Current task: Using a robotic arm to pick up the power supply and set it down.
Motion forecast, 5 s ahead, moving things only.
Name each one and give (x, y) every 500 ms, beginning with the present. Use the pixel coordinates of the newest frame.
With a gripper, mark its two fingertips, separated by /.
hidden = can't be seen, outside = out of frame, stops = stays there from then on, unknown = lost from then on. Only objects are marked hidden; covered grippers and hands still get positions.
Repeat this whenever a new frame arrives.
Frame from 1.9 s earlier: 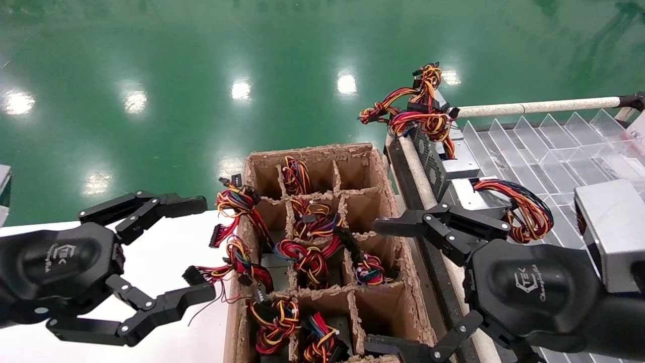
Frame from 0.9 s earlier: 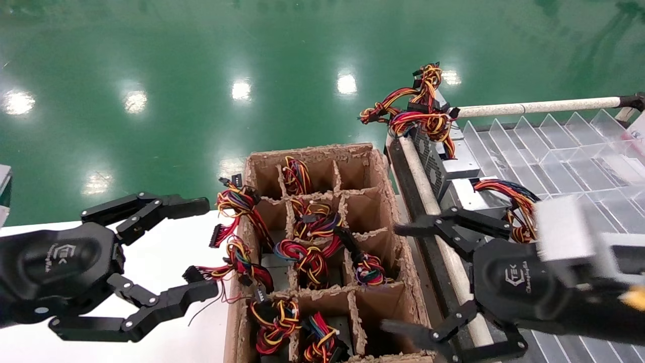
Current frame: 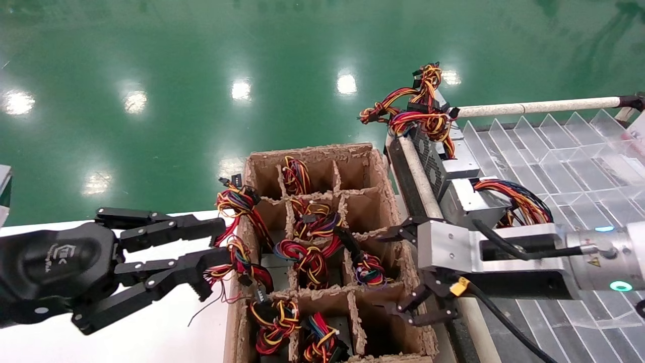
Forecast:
grey power supply with coloured cables: (371, 276) (371, 276) (371, 276) (373, 270) (383, 213) (444, 134) (462, 129) (480, 123) (498, 118) (485, 110) (471, 107)
robot's left gripper: (207, 240)/(204, 208) (208, 228)/(207, 218) stops
robot's right gripper: (381, 299)/(383, 247) (376, 283)/(378, 248) (378, 270)/(379, 256) (387, 238)/(386, 231) (421, 152)/(420, 143) (520, 34)/(522, 22) outside outside (545, 41)/(547, 34) (512, 44)/(514, 38) (491, 50)/(493, 45)

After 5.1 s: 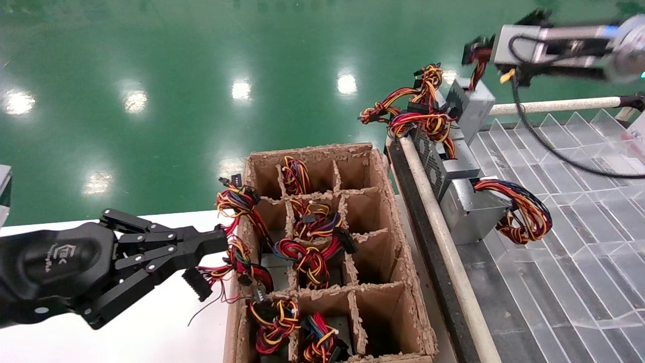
robot's left gripper: (208, 225)/(208, 221) (208, 225)/(208, 221) (208, 225)/(208, 221) (208, 225)/(208, 221) (208, 225)/(208, 221) (208, 225)/(208, 221) (208, 226)/(208, 220) (208, 235)/(206, 212) (202, 254)/(197, 198) (194, 267)/(189, 190) (192, 270)/(188, 189)
robot's right gripper: (490, 53)/(491, 48) (483, 60)/(485, 55) (474, 57)/(476, 51) (465, 53)/(473, 38) (445, 58)/(462, 25) (434, 69)/(462, 27) (422, 93)/(452, 49) (402, 145)/(427, 96) (379, 259)/(392, 188) (373, 360)/(375, 259) (374, 337)/(378, 244)

